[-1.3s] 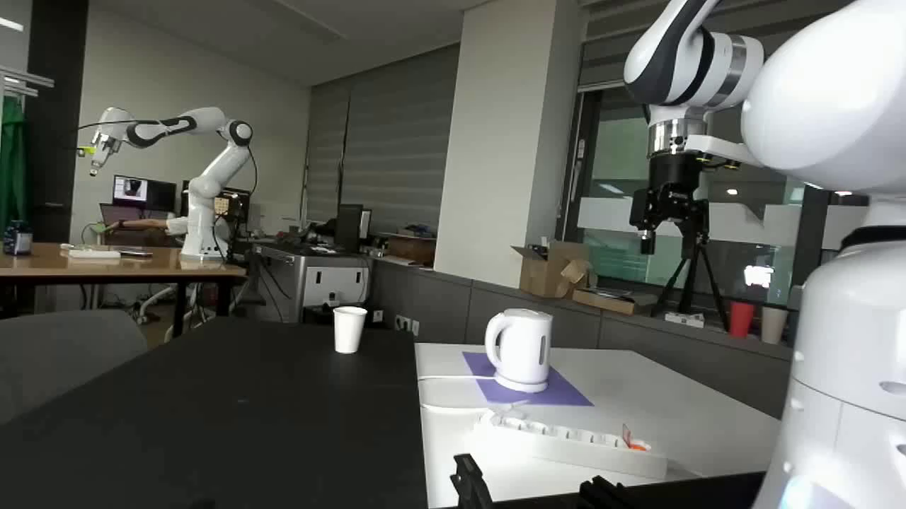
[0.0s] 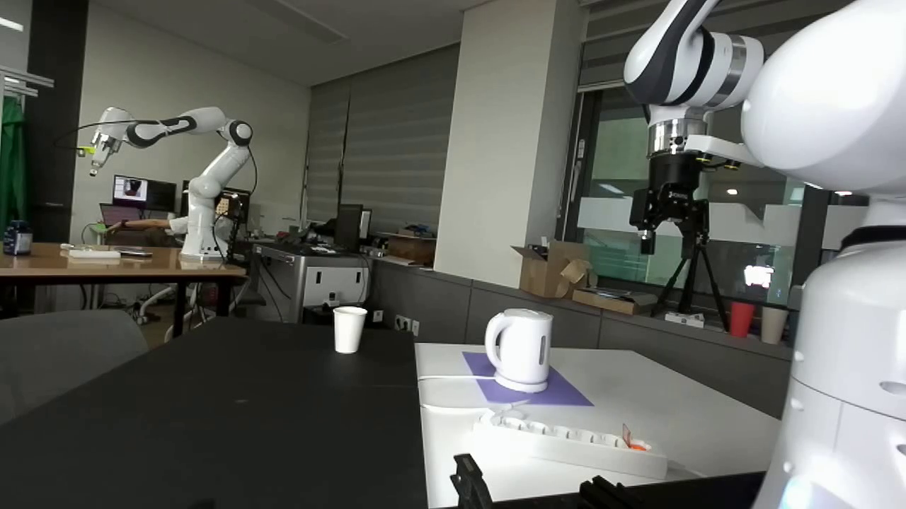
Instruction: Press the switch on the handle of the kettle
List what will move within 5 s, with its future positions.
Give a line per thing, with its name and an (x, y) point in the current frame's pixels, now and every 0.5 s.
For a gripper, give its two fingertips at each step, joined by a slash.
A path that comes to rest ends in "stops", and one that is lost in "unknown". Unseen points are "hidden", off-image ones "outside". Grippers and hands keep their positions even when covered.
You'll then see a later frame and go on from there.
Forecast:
gripper: (686, 258)/(649, 254) (686, 258)/(649, 254) (686, 258)/(649, 254) (680, 257)/(644, 255) (633, 258)/(601, 260) (570, 270)/(555, 275) (541, 270)/(541, 271) (533, 273)/(533, 273) (533, 273)/(533, 273) (531, 274)/(531, 274) (517, 281)/(517, 281)

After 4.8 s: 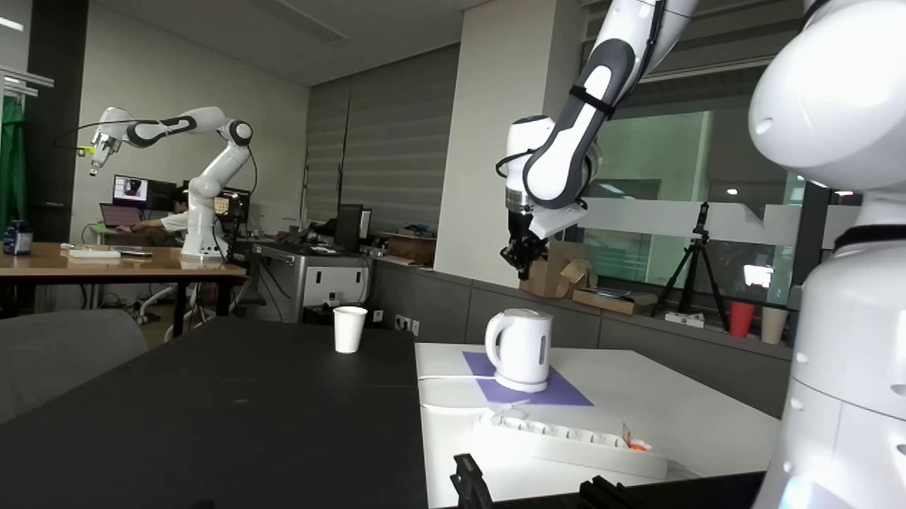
gripper: (523, 278)/(522, 278) (509, 287)/(509, 287) (502, 298)/(502, 298) (498, 304)/(498, 304) (499, 310)/(499, 310) (502, 312)/(502, 312) (501, 310)/(501, 310) (498, 279)/(498, 279) (506, 265)/(493, 270) (514, 262)/(490, 272) (516, 264)/(493, 275)

